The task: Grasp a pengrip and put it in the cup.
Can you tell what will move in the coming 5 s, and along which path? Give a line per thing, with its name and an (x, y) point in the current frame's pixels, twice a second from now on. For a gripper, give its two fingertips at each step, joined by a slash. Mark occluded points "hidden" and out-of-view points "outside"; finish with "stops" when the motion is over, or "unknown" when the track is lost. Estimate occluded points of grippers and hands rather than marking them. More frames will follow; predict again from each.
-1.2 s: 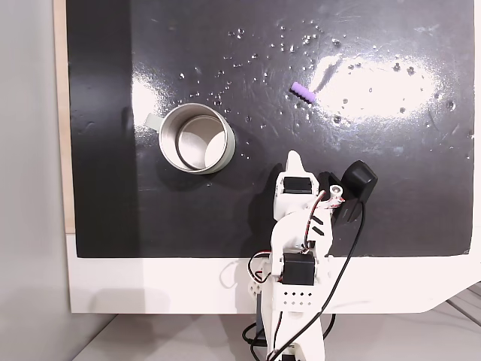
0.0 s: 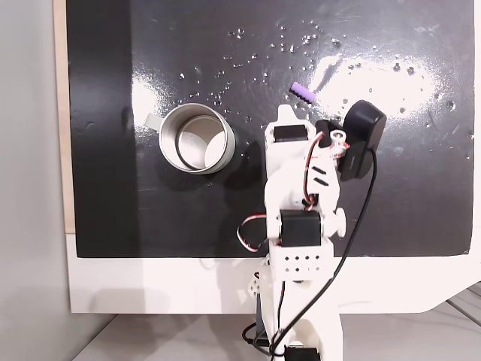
gripper: (283, 110)/(283, 110) (289, 100)/(289, 100) (304, 107)/(311, 87) (311, 106)/(320, 82) (306, 107)/(314, 84) (305, 108)/(309, 98) (305, 110)/(305, 109) (302, 88)/(302, 87) (269, 83)/(269, 82) (222, 108)/(221, 107) (210, 135)/(209, 135)

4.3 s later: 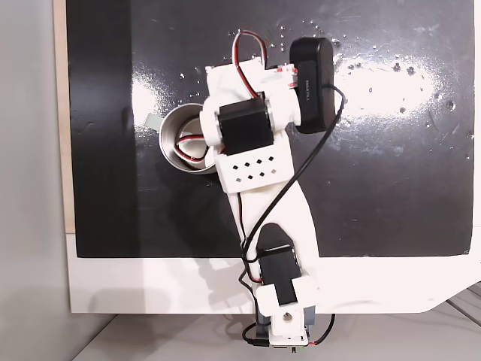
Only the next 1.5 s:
gripper: (238, 96)/(238, 95) (209, 126)/(208, 126) (209, 140)/(209, 139) (206, 142)/(192, 119)

